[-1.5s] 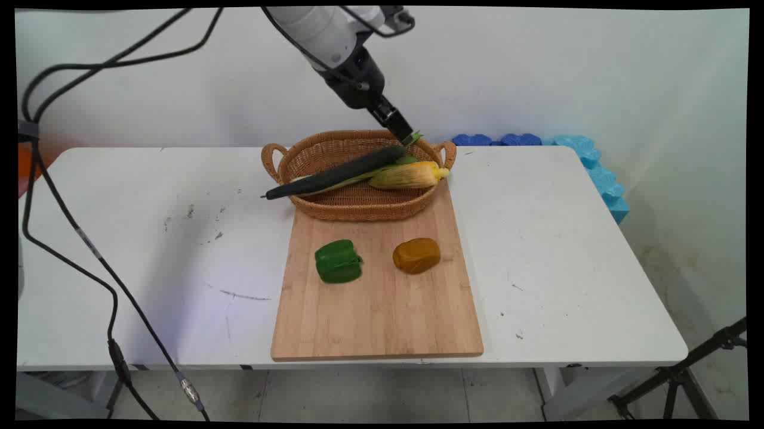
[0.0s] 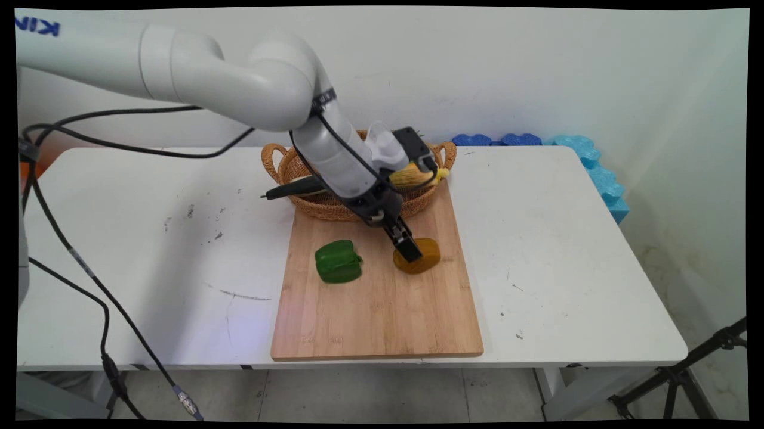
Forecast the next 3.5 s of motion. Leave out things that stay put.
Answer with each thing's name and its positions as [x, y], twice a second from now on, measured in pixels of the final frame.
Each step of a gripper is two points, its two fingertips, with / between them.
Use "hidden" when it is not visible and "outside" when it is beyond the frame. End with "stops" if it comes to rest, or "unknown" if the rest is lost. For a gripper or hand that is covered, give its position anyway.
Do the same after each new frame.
brownish-yellow bell pepper: [417, 255] [418, 256] [420, 256] [421, 234] [405, 174] [377, 150] [365, 161] [360, 185]
black robot gripper: [415, 257]/[408, 232] [420, 263]/[414, 240] [425, 267]/[420, 247] [426, 246]/[421, 225] [411, 183]/[407, 166] [384, 155]/[380, 143] [370, 165]/[368, 153] [365, 192]/[362, 177]

